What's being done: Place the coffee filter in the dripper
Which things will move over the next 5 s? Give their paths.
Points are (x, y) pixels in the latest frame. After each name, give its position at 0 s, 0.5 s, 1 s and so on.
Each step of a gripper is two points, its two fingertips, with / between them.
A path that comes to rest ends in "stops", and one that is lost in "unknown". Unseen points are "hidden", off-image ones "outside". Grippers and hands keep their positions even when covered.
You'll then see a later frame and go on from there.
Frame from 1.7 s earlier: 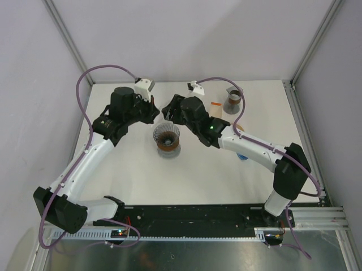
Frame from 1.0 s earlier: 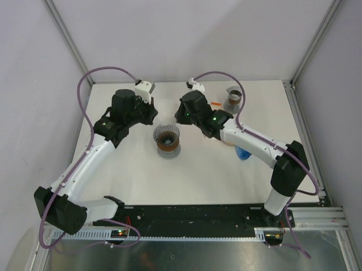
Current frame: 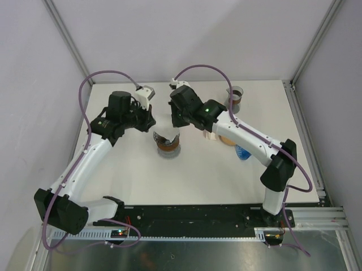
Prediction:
robot's left gripper: (155, 122)/(155, 122) (156, 126)/(156, 126) (156, 131)/(156, 131) (157, 131)/(157, 131) (156, 131)/(158, 131) (147, 123)/(156, 127) (132, 116)/(144, 119) (131, 118)/(144, 122) (135, 122)/(145, 123) (144, 132)/(151, 132) (151, 134)/(155, 134)
robot's right gripper: (174, 121)/(174, 121) (176, 124)/(176, 124) (172, 124)/(177, 122) (168, 118)/(169, 118) (165, 135)/(165, 135) (169, 138)/(169, 138) (166, 137)/(166, 137) (168, 140)/(168, 140) (168, 141)/(168, 141) (166, 140)/(166, 140) (165, 137)/(165, 137)

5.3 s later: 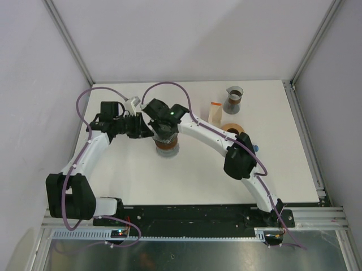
robot's left gripper: (151, 134)/(154, 134) (151, 134)/(154, 134) (151, 133)/(154, 133) (149, 132)/(153, 133) (145, 128)/(152, 129) (143, 125)/(152, 127) (146, 127)/(153, 129) (145, 129)/(152, 131) (144, 129)/(153, 131) (141, 122)/(152, 126) (160, 118)/(166, 123)
robot's right gripper: (165, 137)/(165, 137) (166, 126)/(170, 123) (176, 131)/(183, 128) (175, 131)/(180, 129) (174, 129)/(181, 126) (173, 123)/(181, 119) (172, 126)/(181, 123) (172, 130)/(181, 126) (171, 128)/(180, 124) (168, 125)/(178, 120) (179, 112)/(190, 107)

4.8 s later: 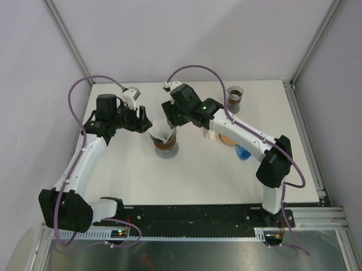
white paper coffee filter: (163, 131) (162, 130) (161, 129) (160, 128) (152, 125) (132, 118) (126, 116) stops
clear dripper on brown-collared carafe: (165, 140) (164, 139) (164, 139) (163, 138) (154, 135) (136, 128) (131, 126) stops
glass pitcher with spout: (233, 100) (233, 100) (233, 100) (233, 100) (233, 100) (233, 100) (233, 100) (233, 100) (233, 100) (233, 100) (239, 95)
robot's left gripper: (141, 120)/(152, 124) (188, 140)/(188, 140) (185, 165)/(185, 165) (179, 155)/(179, 155) (171, 148)/(171, 148) (153, 137)/(153, 137) (154, 135)/(154, 136) (162, 118)/(175, 132) (161, 122)/(174, 135) stops
robot's right gripper: (169, 123)/(180, 117) (215, 105)/(228, 104) (240, 112)/(253, 113) (240, 115)/(253, 116) (241, 116)/(255, 117) (246, 115)/(260, 117) (249, 113)/(263, 116) (242, 97)/(262, 101) (240, 85)/(253, 88) (241, 96)/(243, 96) (247, 93)/(247, 93)

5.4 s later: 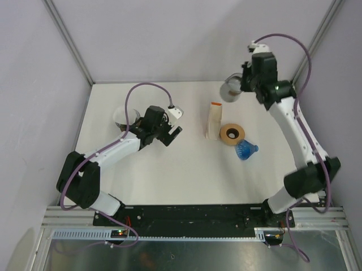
glass pitcher with spout: (232, 88) (208, 130) (194, 161) (193, 164) (192, 164) (193, 160) (194, 157) stops
robot's left gripper: (158, 124)/(172, 136) (152, 121)/(167, 132) (147, 119)/(162, 129) (146, 118)/(162, 128) (146, 118)/(162, 128) (146, 118)/(162, 128) (146, 118)/(162, 128) (153, 120)/(168, 132) (156, 124)/(170, 136) stops
robot's right gripper: (243, 83)/(243, 83) (207, 133)/(208, 132) (197, 152)/(197, 151) (195, 155)/(195, 154) (193, 156)/(195, 154) (197, 150)/(197, 149) (193, 147)/(200, 141) (220, 117)/(233, 114) (238, 120)/(252, 121) (238, 130)/(249, 130) (235, 130)/(246, 130)

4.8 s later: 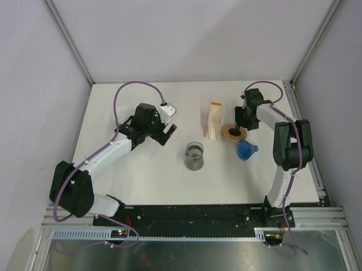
wooden ring holder: (234, 133) (234, 134) (234, 132) (234, 120) (211, 118) (198, 138) (196, 147) stops
robot's right gripper: (236, 130)/(247, 130) (236, 134)/(247, 134) (239, 136)/(245, 136) (245, 115)/(252, 115) (211, 121)/(217, 117) (200, 138)/(206, 134) (200, 144)/(206, 140) (200, 146)/(206, 141) (197, 147)/(207, 140) (231, 124)/(248, 121) (244, 142)/(257, 139)

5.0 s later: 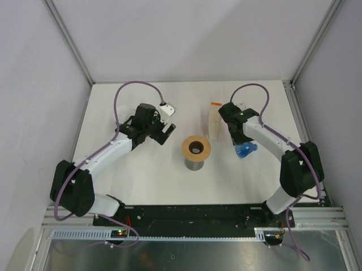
blue ribbed cone dripper: (245, 148) (244, 147) (242, 124) (213, 124) (198, 134) (196, 139) stops
robot's left gripper: (153, 123)/(167, 135) (153, 123)/(167, 135) (153, 122)/(167, 134) (158, 106)/(173, 119) (171, 114)/(183, 126) (182, 126)/(190, 134) (186, 135)/(189, 138) (188, 138)/(188, 138) (189, 137)/(189, 137) (190, 137)/(190, 137) (186, 132)/(186, 132)
robot's right gripper: (244, 142)/(258, 138) (251, 144)/(251, 144) (255, 130)/(255, 130) (218, 121)/(218, 121) (205, 137)/(205, 137) (203, 141)/(203, 141) (204, 144)/(204, 144) (204, 145)/(204, 145) (204, 145)/(204, 145) (204, 145)/(204, 145) (197, 142)/(200, 141)

